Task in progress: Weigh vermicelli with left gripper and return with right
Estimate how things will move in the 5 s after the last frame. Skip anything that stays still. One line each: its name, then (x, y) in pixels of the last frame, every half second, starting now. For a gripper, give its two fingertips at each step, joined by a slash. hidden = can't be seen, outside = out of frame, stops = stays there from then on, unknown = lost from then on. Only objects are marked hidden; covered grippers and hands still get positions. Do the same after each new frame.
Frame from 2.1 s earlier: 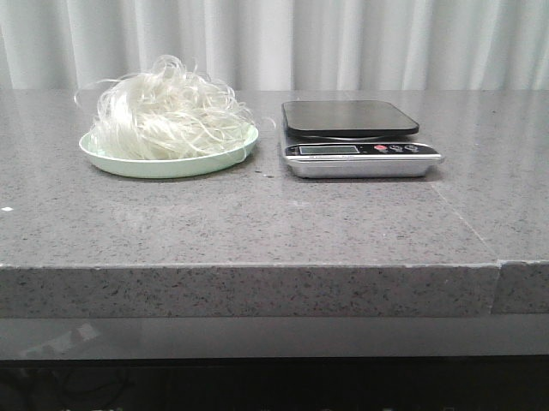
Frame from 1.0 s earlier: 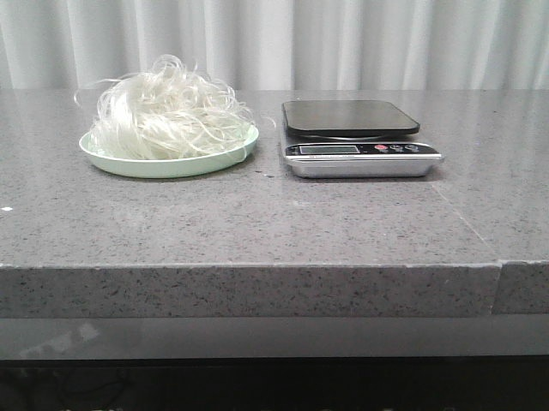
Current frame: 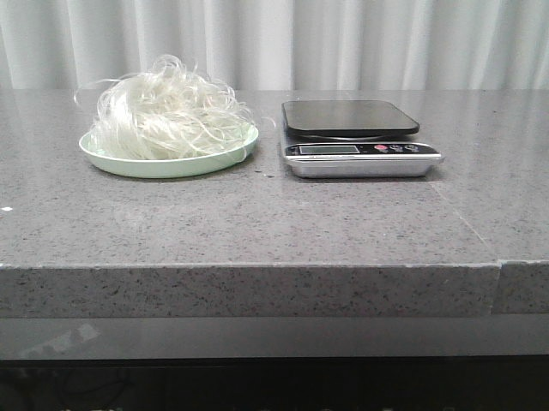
white vermicelli bundle: (168, 115) (168, 115) (168, 115) (168, 115) (168, 115) (168, 115) (169, 113) (188, 64) (272, 23) (345, 45) (343, 65)
left gripper: outside outside outside outside (99, 73)/(34, 71) (153, 106)/(98, 103) (152, 110)/(112, 106) (146, 92)/(110, 86) outside outside outside

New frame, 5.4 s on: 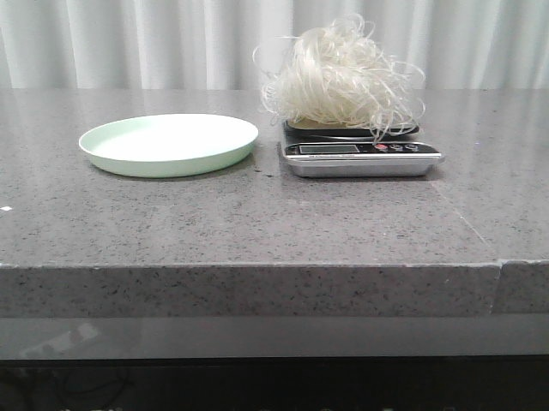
white vermicelli bundle: (341, 80) (341, 80) (341, 80) (341, 80) (341, 83) (340, 87) (330, 76) (254, 48) (182, 64) (167, 112) (162, 114)
right gripper: outside outside outside (363, 1)/(431, 4) (311, 36)/(371, 37) (277, 94)/(322, 86) (282, 62)/(318, 52) outside outside (146, 48)/(189, 43) (148, 9)/(204, 7)

